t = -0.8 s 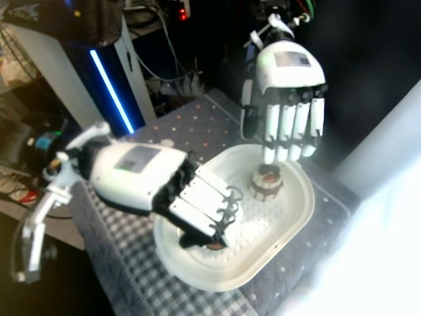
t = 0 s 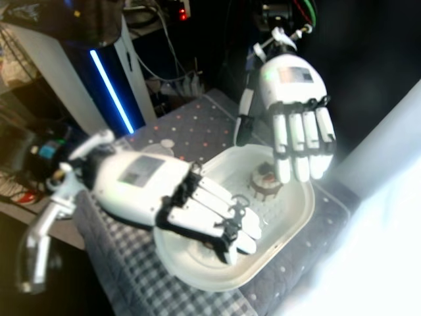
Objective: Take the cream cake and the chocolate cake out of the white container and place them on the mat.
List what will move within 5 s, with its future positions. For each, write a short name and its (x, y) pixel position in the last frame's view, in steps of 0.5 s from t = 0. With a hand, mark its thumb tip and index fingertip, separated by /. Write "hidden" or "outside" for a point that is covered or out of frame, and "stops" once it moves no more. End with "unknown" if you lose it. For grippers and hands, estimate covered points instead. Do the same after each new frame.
cream cake with chocolate drizzle: (266, 182) (266, 182) (266, 182) (267, 181) (266, 174) (265, 165) (243, 135) (221, 113) (201, 119) (198, 121) (196, 124)
chocolate cake with red cherry: (215, 234) (215, 234) (215, 234) (214, 236) (210, 239) (205, 239) (169, 201) (138, 171) (128, 170) (130, 169) (132, 169)
left robot hand: (208, 196)/(256, 219) (215, 202)/(261, 214) (218, 209)/(261, 217) (213, 219)/(244, 227) (204, 222)/(227, 230) (194, 221)/(216, 227) (156, 183)/(175, 189) (125, 153)/(141, 161) (119, 154)/(133, 166) (121, 143)/(136, 165) (123, 133)/(139, 165)
right robot hand: (240, 144)/(284, 182) (242, 152)/(280, 194) (245, 160)/(278, 205) (252, 171)/(274, 197) (255, 170)/(272, 183) (253, 161)/(271, 172) (231, 132)/(245, 144) (210, 110)/(220, 122) (193, 110)/(210, 123) (192, 101)/(220, 124) (190, 92)/(230, 125)

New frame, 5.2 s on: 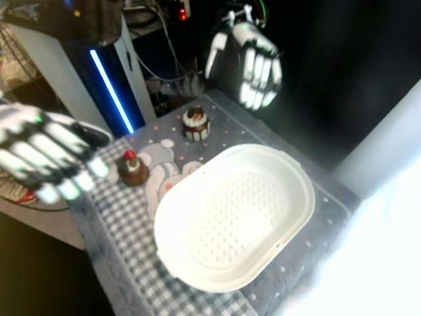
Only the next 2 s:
left robot hand: (108, 140)/(104, 173) (60, 122)/(27, 144) (28, 63)/(0, 86) outside outside
right robot hand: (209, 83)/(243, 102) (227, 40)/(280, 55) (236, 17)/(301, 27) (241, 20)/(283, 23) (247, 22)/(264, 19)

